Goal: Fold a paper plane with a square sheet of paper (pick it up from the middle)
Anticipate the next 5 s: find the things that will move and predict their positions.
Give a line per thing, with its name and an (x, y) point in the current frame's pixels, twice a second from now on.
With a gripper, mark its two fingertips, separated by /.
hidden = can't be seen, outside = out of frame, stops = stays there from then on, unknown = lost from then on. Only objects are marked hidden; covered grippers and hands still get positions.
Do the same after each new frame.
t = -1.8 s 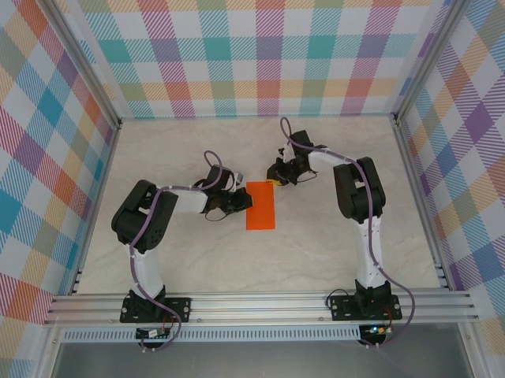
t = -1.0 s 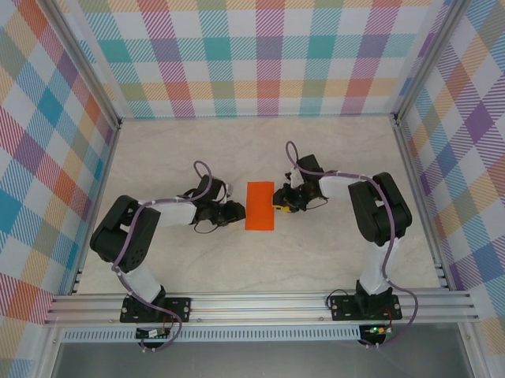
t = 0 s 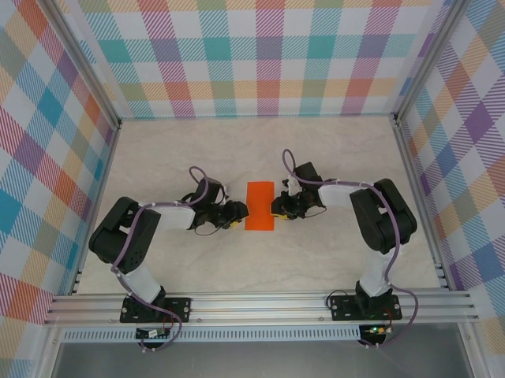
robot's left gripper: (242, 220)/(249, 215) (245, 217)/(253, 212) (248, 218)/(256, 212) (253, 214)/(261, 209) (253, 211)/(261, 206) (256, 207)/(260, 204) (256, 208)/(256, 208) (251, 210)/(251, 210) (249, 215)/(253, 213) (250, 215)/(253, 213) (251, 211)/(256, 208)
robot's right gripper: (270, 213)/(274, 215) (270, 215)/(274, 216) (270, 215)/(274, 216) (270, 215)/(274, 216) (270, 214)/(274, 216) (274, 214)/(284, 217) (279, 205)/(300, 208) (279, 213)/(300, 216) (269, 227)/(283, 225) (243, 237)/(261, 229) (236, 236)/(257, 225)

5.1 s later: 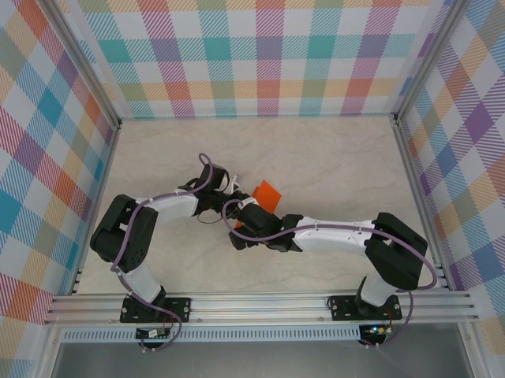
robot's right gripper: (235, 235)/(257, 224) (236, 230)/(253, 222) (244, 228)/(254, 223) (245, 231)/(257, 225) (239, 226)/(255, 219) (245, 223)/(256, 218) (250, 229)/(264, 222) (244, 232)/(265, 222) (243, 228)/(262, 220) (250, 227)/(265, 221) (253, 225)/(258, 223)

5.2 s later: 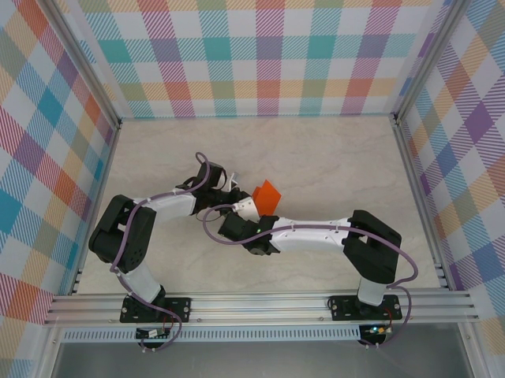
robot's left gripper: (252, 208)/(255, 206) (241, 209)/(247, 205) (239, 213)/(249, 207) (239, 214)/(249, 208) (239, 216)/(247, 211) (241, 219)/(247, 215) (243, 220)/(249, 217) stops
robot's right gripper: (253, 225)/(255, 224) (249, 229)/(249, 229) (249, 229)/(250, 228) (259, 222)/(260, 221) (261, 218)/(263, 218) (264, 221)/(265, 221) (264, 220)/(266, 220) (265, 221)/(267, 220) (264, 220)/(266, 220) stops

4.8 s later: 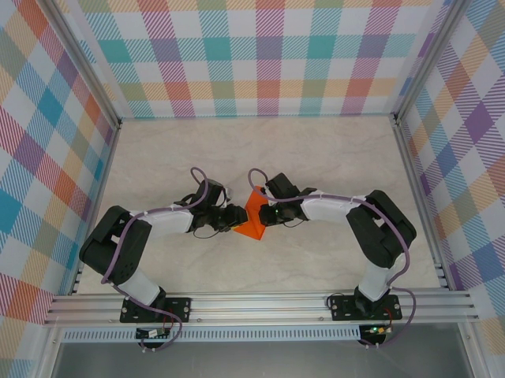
robot's left gripper: (243, 223)/(248, 220) (242, 224)/(247, 222) (242, 223)/(248, 221) (245, 219)/(249, 217) (252, 213)/(254, 211) stops
robot's right gripper: (262, 219)/(265, 218) (261, 220)/(264, 219) (262, 219)/(265, 219) (262, 219)/(265, 219) (263, 219)/(265, 219) (262, 219)/(265, 219) (262, 219)/(265, 218) (263, 210)/(269, 209) (253, 224)/(255, 224) (255, 229)/(257, 229) (255, 230)/(258, 230)

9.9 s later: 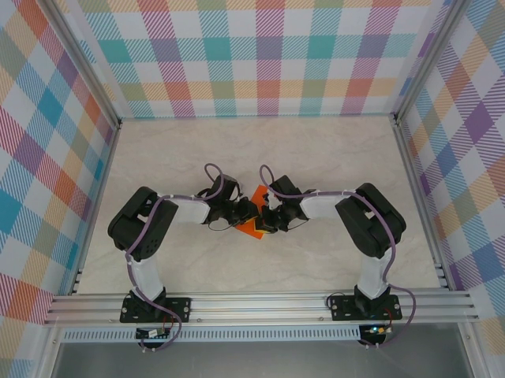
robot's left gripper: (255, 215)/(258, 214) (253, 210)/(256, 208) (250, 204)/(254, 202) (245, 198)/(250, 196) (252, 201)/(255, 200) (255, 211)/(257, 210) stops

